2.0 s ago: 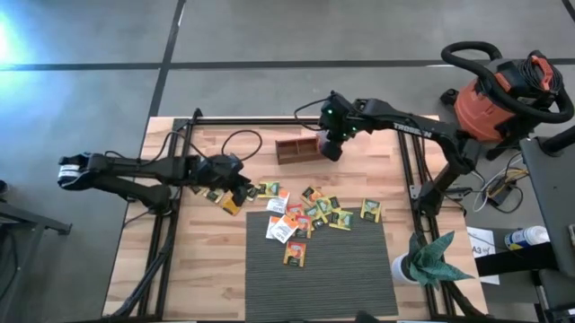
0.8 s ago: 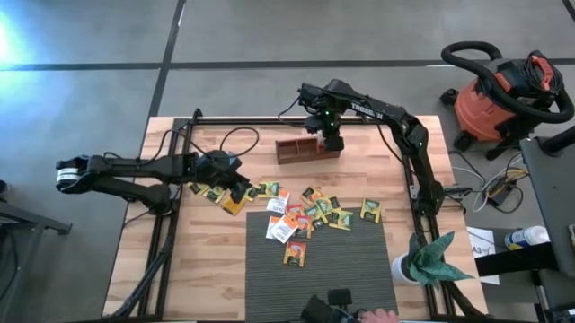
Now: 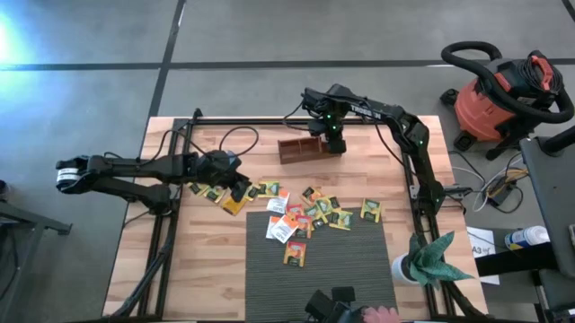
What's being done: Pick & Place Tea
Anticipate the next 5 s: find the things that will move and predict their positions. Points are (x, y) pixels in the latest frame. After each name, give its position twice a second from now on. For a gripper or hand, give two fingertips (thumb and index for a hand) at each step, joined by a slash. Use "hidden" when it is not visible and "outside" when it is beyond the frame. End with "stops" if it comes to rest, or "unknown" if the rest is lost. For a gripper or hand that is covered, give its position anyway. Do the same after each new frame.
hand on the right: (361, 319)/(368, 310) (358, 313)/(363, 304) (357, 310)/(362, 299) (357, 306)/(362, 293) (357, 302)/(361, 288) (366, 309)/(370, 297) (376, 316)/(380, 308) outside outside outside outside
robot's left gripper: (249, 179)/(252, 183) (249, 179)/(252, 183) (249, 179)/(252, 183) (249, 179)/(252, 183) (249, 179)/(252, 183) (249, 179)/(252, 183) (249, 179)/(252, 182) (249, 179)/(252, 183) (257, 175)/(261, 177) (268, 165)/(272, 167) (275, 153)/(279, 154)
robot's right gripper: (333, 142)/(333, 142) (327, 136)/(327, 136) (328, 127)/(328, 127) (326, 124)/(326, 122) (326, 126)/(326, 121) (328, 120)/(328, 114) (330, 113)/(332, 109) (341, 125)/(343, 122) (355, 129)/(359, 129) (350, 134)/(353, 134) (342, 130)/(345, 131)

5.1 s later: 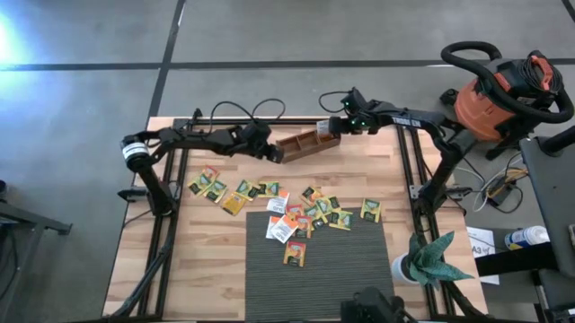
robot's left gripper: (273, 151)/(278, 153) (271, 146)/(276, 147) (267, 140)/(272, 141) (262, 132)/(267, 134) (254, 160)/(256, 163) (246, 190)/(247, 195) (245, 199)/(244, 205) stops
robot's right gripper: (341, 132)/(344, 132) (336, 137)/(338, 137) (334, 145)/(337, 145) (347, 132)/(350, 131) (331, 165)/(333, 163) (316, 205)/(318, 203) (294, 240)/(302, 240) (283, 243)/(291, 245) (287, 236)/(295, 239) (283, 231)/(291, 233) (282, 222)/(289, 223)

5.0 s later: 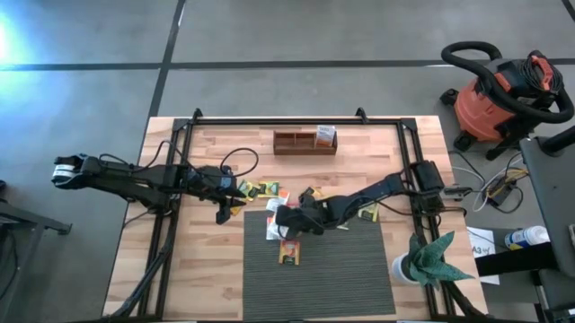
white and orange tea packet: (281, 223) (280, 218) (280, 218) (280, 216) (281, 213) (287, 166) (285, 155) (283, 145) (282, 144) (277, 148) (269, 156)
robot's left gripper: (246, 198)/(246, 204) (249, 204)/(249, 210) (266, 220)/(265, 225) (277, 221)/(276, 227) (273, 214)/(273, 220) (271, 183)/(272, 188) (262, 154)/(260, 155) (274, 152)/(273, 154) (282, 152)/(282, 154) (278, 153)/(278, 153) (249, 177)/(249, 177)
robot's right gripper: (282, 222)/(289, 223) (283, 219)/(287, 220) (282, 219)/(287, 221) (282, 220)/(287, 220) (285, 215)/(286, 215) (289, 167)/(289, 167) (287, 143)/(287, 143) (284, 144)/(284, 144) (283, 146)/(283, 146) (281, 150)/(283, 150) (290, 179)/(295, 172)

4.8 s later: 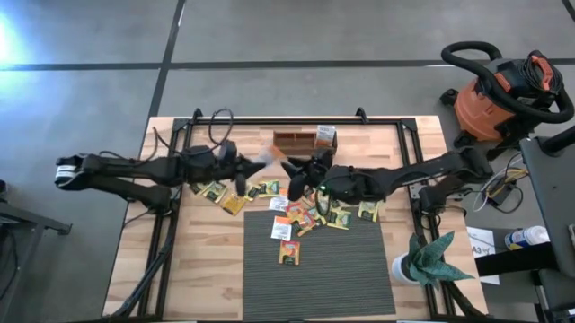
white and orange tea packet: (269, 156) hidden hidden (279, 202) (281, 201) (268, 176) (261, 167) (260, 170) (267, 176) (276, 181) (282, 180)
robot's left gripper: (264, 165)/(264, 165) (249, 185)/(249, 185) (265, 180)/(265, 180) (269, 186)/(269, 186) (262, 172)/(262, 179) (246, 160)/(247, 168) (249, 163)/(248, 170) (261, 169)/(260, 173) (261, 173)/(261, 173) (285, 184)/(285, 184) (292, 183)/(292, 183)
robot's right gripper: (283, 165)/(289, 161) (284, 182)/(288, 174) (277, 190)/(280, 180) (275, 189)/(277, 184) (278, 185)/(278, 185) (273, 172)/(273, 172) (264, 167)/(264, 166) (263, 168)/(263, 168) (276, 176)/(281, 168) (295, 179)/(298, 168) (294, 183)/(297, 173)

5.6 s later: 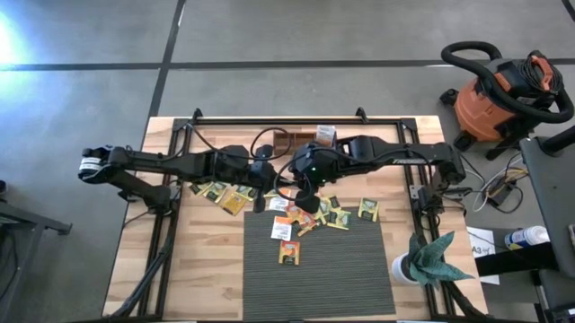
white and orange tea packet: (289, 179) (296, 169) (310, 149) (322, 134) stops
robot's left gripper: (292, 184)/(292, 184) (289, 181)/(289, 187) (262, 172)/(263, 180) (250, 154)/(252, 162) (255, 139)/(259, 147) (259, 140)/(263, 147) (257, 137)/(262, 144) (229, 167)/(234, 173) (248, 174)/(248, 183) stops
robot's right gripper: (295, 184)/(295, 182) (296, 176)/(296, 176) (315, 149)/(315, 149) (324, 139)/(324, 139) (325, 136)/(325, 136) (324, 137)/(324, 137) (326, 136)/(328, 130) (304, 144)/(307, 137) (316, 192)/(318, 186) (315, 207)/(319, 202) (312, 204)/(316, 198)

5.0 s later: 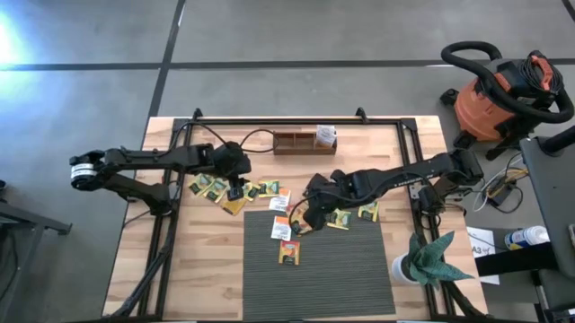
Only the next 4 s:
robot's left gripper: (248, 174)/(250, 182) (248, 174)/(250, 182) (249, 173)/(250, 182) (251, 173)/(254, 180) (264, 166)/(267, 172) (268, 163)/(272, 168) (265, 201)/(267, 207) (261, 225)/(260, 234) (275, 233)/(273, 243)
robot's right gripper: (312, 204)/(316, 198) (314, 208)/(317, 202) (315, 205)/(318, 199) (317, 203)/(321, 197) (319, 202)/(322, 197) (320, 203)/(324, 198) (321, 206)/(324, 200) (322, 210)/(325, 204) (323, 214)/(326, 208)

